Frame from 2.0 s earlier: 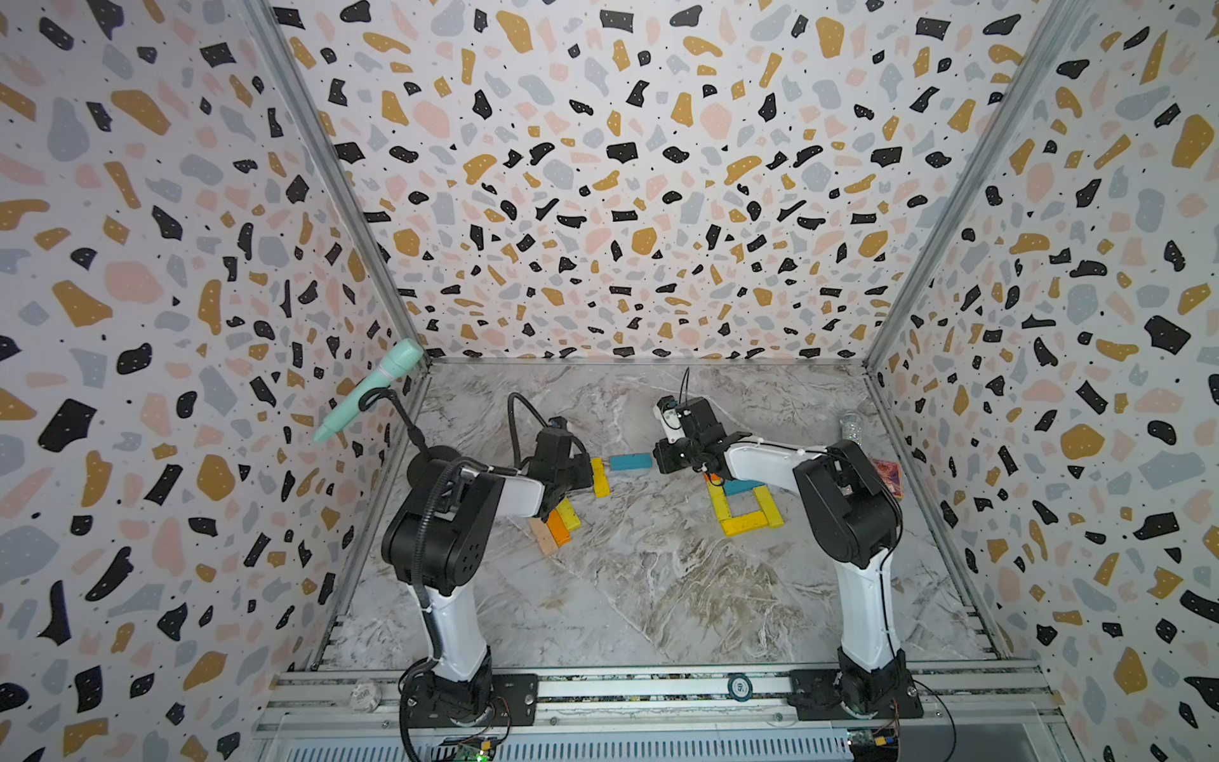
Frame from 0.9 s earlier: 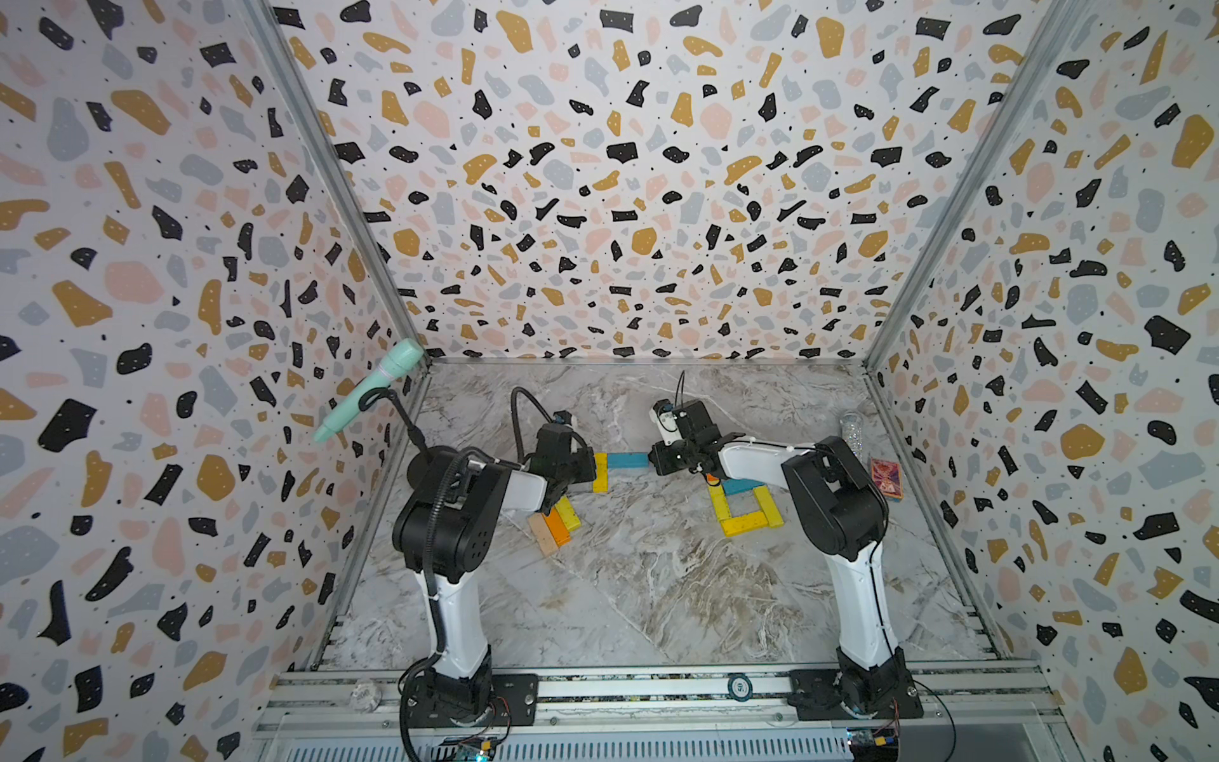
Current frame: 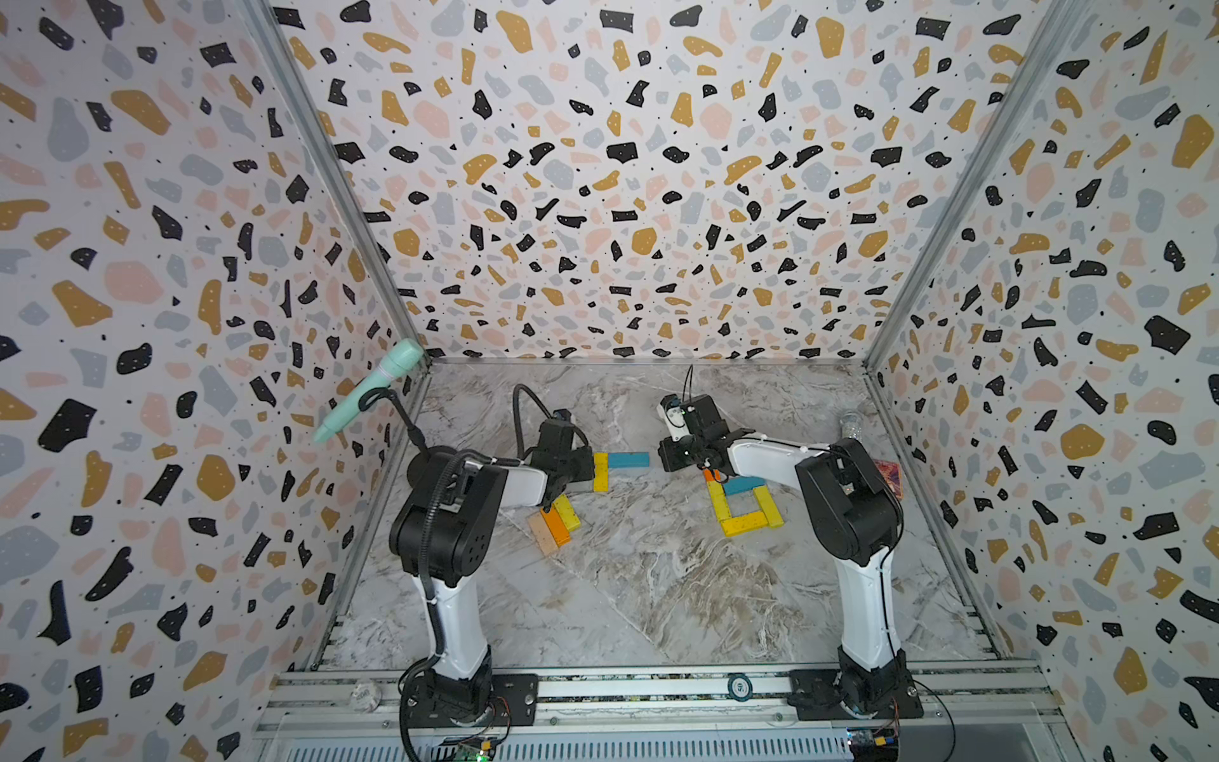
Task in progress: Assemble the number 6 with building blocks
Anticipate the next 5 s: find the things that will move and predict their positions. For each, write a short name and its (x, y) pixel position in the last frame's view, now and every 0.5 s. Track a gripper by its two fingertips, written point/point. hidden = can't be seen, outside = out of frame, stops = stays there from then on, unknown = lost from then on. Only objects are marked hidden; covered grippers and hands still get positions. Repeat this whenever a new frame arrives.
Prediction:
yellow block: (566, 512) (566, 512) (566, 512) (566, 510) (566, 509) (563, 507) hidden (596, 522) stops
left gripper: (592, 463)/(592, 471) (594, 463)/(594, 471) (576, 459)/(580, 472) (547, 453)/(556, 475) (517, 446)/(532, 477) (500, 443)/(518, 478) (497, 443)/(516, 479) (512, 451)/(525, 488) (527, 467)/(530, 508) (550, 507)/(552, 539) (576, 524)/(576, 548)
right gripper: (665, 467)/(659, 455) (658, 469)/(654, 458) (639, 481)/(637, 469) (613, 499)/(614, 486) (586, 517)/(590, 502) (567, 526)/(574, 509) (555, 521)/(566, 506) (577, 528)/(590, 515) (603, 531)/(616, 520) (624, 528)/(633, 518) (628, 540)/(633, 531)

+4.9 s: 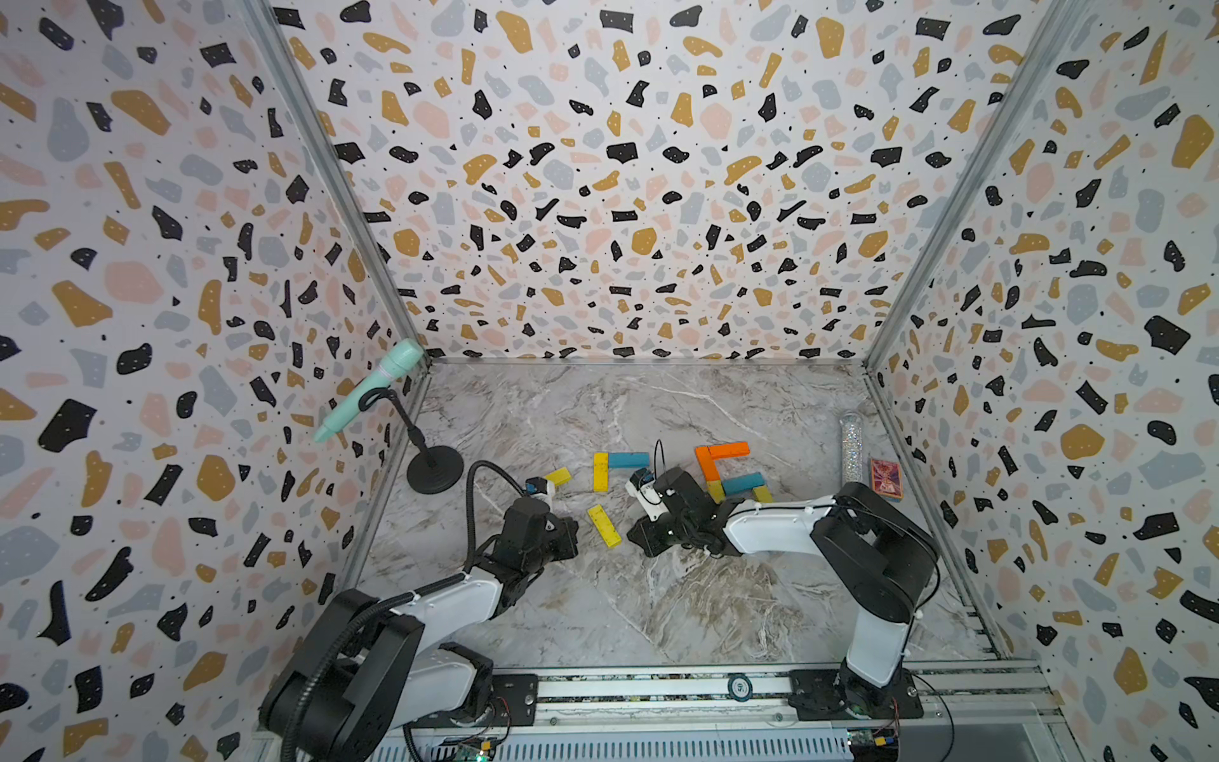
right gripper: (629, 539)/(634, 530) (621, 549)/(624, 540) (613, 553)/(615, 544) (603, 554)/(607, 545) (597, 552)/(603, 544) stops

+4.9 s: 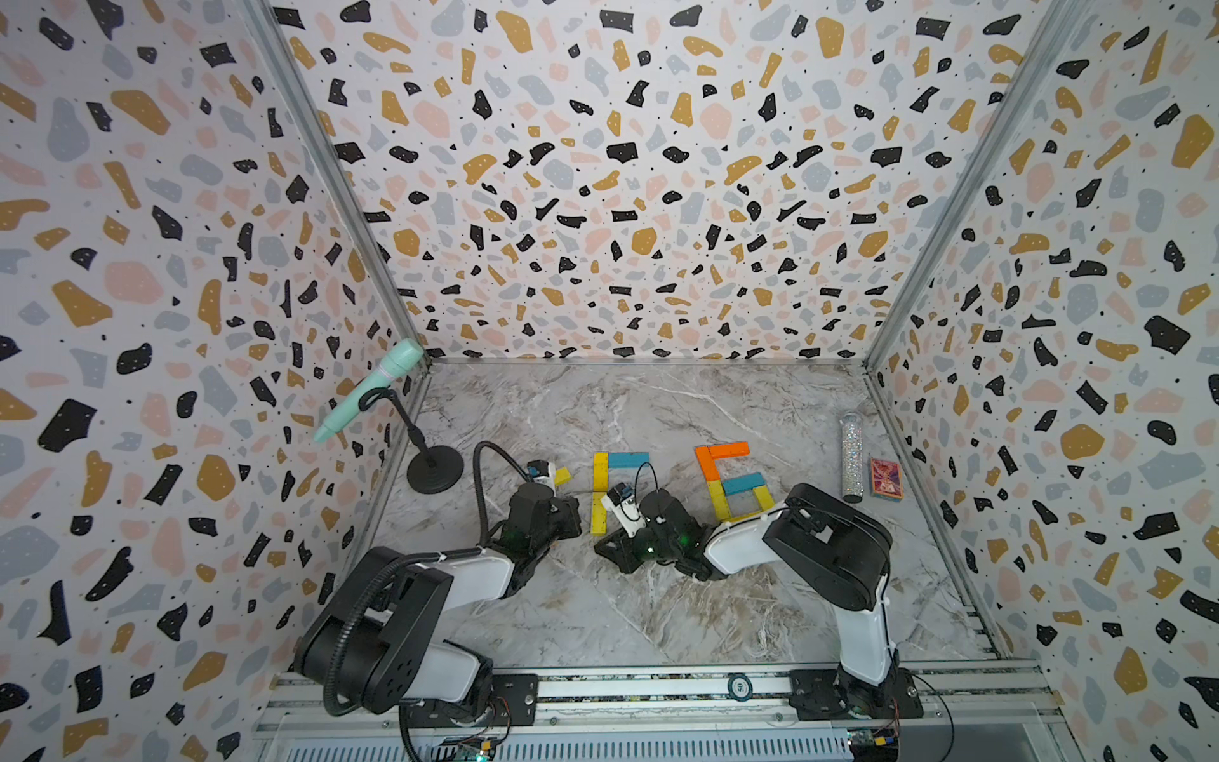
left gripper: (579, 509)/(579, 528) (577, 511)/(578, 531) (575, 511)/(576, 533) (554, 485)/(560, 515) (532, 473)/(542, 507) (536, 474)/(547, 504) (553, 469)/(563, 497) (570, 465)/(578, 490) (559, 463)/(568, 492) (528, 463)/(539, 498) (512, 467)/(525, 505)
right gripper: (594, 551)/(602, 541) (594, 545)/(602, 537) (594, 541)/(602, 533) (579, 523)/(590, 513) (555, 505)/(569, 491) (565, 497)/(581, 480) (599, 490)/(616, 472) (632, 483)/(651, 463) (617, 487)/(634, 467) (568, 498)/(584, 480) (543, 496)/(558, 482)

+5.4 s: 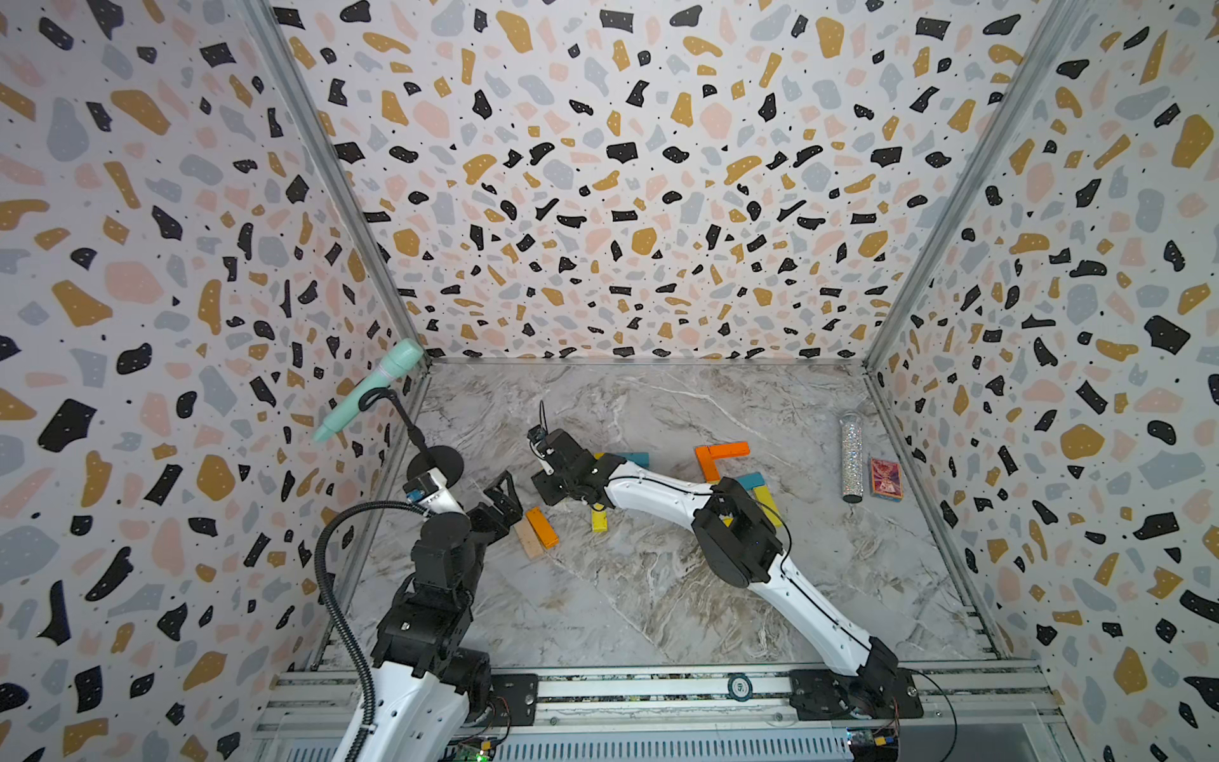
left gripper: (507, 472)/(522, 511) (512, 471)/(526, 509) (534, 481)/(543, 514) (554, 496)/(560, 523) (571, 505)/(575, 529) (576, 503)/(579, 525) (581, 502)/(583, 522) (585, 499)/(586, 518) stops
right gripper: (535, 488)/(551, 476) (543, 491)/(558, 480) (573, 497)/(587, 485) (605, 500)/(619, 487) (632, 503)/(645, 490) (646, 518)/(655, 506) (654, 522)/(661, 512) (654, 513)/(661, 504) (653, 505)/(658, 496) stops

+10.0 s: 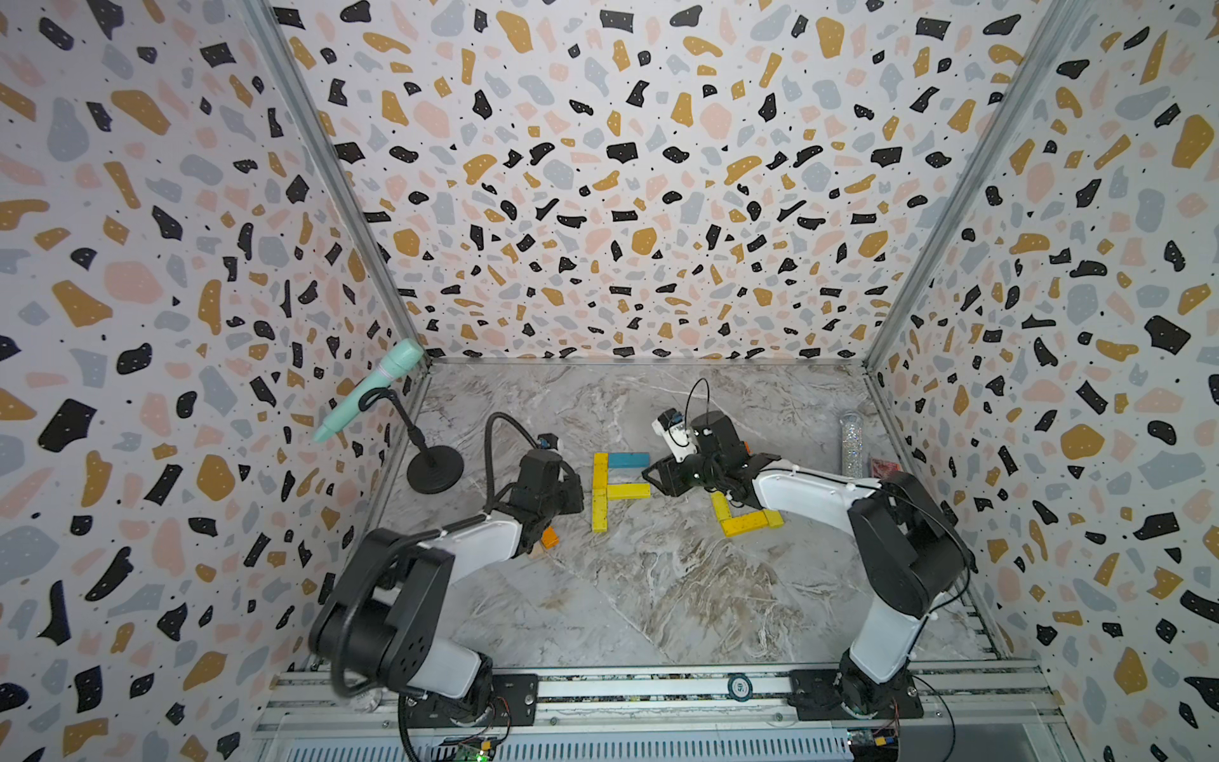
orange block: (541, 528) (541, 528) (537, 525) (534, 522) (554, 522) (609, 526) (653, 530) stops
left gripper: (581, 488)/(583, 507) (507, 444)/(524, 482) (499, 448)/(514, 483) (490, 451)/(505, 485) (501, 457)/(511, 489) (538, 466)/(540, 495) (568, 472)/(564, 501) stops
right gripper: (642, 476)/(653, 465) (562, 537)/(577, 522) (549, 535)/(564, 521) (537, 533)/(551, 519) (551, 533)/(565, 521) (606, 538)/(620, 527) (648, 541)/(665, 531) (646, 544)/(668, 535) (663, 558)/(672, 549) (657, 557)/(666, 549) (653, 554)/(663, 547)

